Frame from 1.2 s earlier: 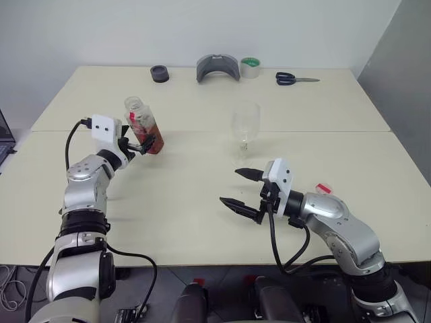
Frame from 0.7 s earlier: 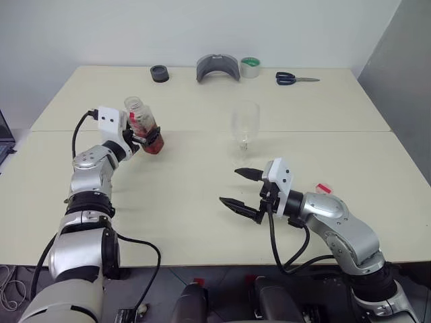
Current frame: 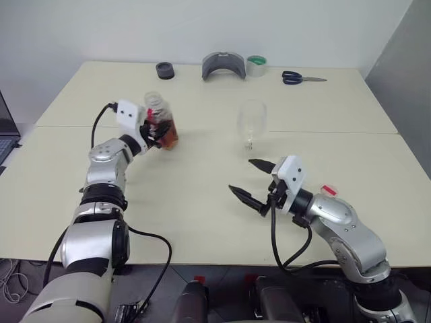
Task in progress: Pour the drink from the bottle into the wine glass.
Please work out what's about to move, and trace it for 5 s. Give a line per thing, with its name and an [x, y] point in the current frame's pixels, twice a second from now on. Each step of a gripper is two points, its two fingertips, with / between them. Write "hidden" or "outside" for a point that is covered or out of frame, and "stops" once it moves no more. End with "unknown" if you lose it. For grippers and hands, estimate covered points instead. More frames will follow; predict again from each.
clear bottle of amber drink: [162, 121] [199, 88] [212, 81] [214, 81] [216, 79] [216, 76] [218, 75] [216, 73] stops
left gripper: [170, 124]/[150, 117] [209, 92]/[189, 81] [220, 90]/[204, 72] [217, 90]/[211, 70] [216, 88]/[216, 68] [215, 85]/[220, 66] [216, 83]/[224, 65] [214, 82]/[223, 64] stops
right gripper: [228, 185]/[248, 160] [251, 156]/[276, 134] [256, 141]/[283, 122] [257, 139]/[284, 122] [255, 140]/[283, 122] [254, 140]/[282, 123] [253, 140]/[280, 123] [252, 142]/[278, 124] [248, 146]/[275, 128] [244, 150]/[270, 132] [240, 154]/[266, 135]

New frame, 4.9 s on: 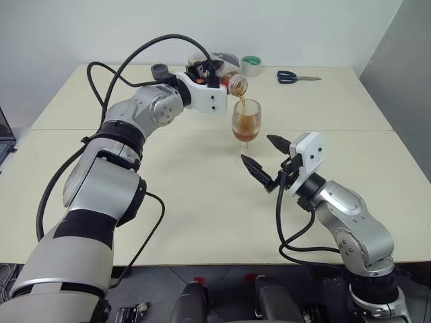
clear bottle of amber drink: [216, 71] [216, 69] [217, 68] [217, 67] [217, 68] [218, 68] [221, 67] [207, 79] [171, 108] [150, 124] [151, 127]
left gripper: [214, 79]/[223, 62] [214, 78]/[223, 60] [215, 76]/[224, 58] [215, 76]/[224, 57] [215, 76]/[224, 58] [216, 76]/[225, 58] [218, 76]/[226, 58] [208, 86]/[207, 70] [178, 110]/[162, 102] [160, 127]/[136, 123] [158, 137]/[132, 133]
right gripper: [240, 154]/[266, 135] [240, 154]/[266, 135] [240, 154]/[267, 135] [240, 153]/[267, 135] [240, 153]/[266, 135] [240, 153]/[266, 135] [240, 153]/[265, 135] [235, 157]/[260, 138] [225, 169]/[245, 146] [220, 177]/[239, 152] [227, 178]/[248, 155]

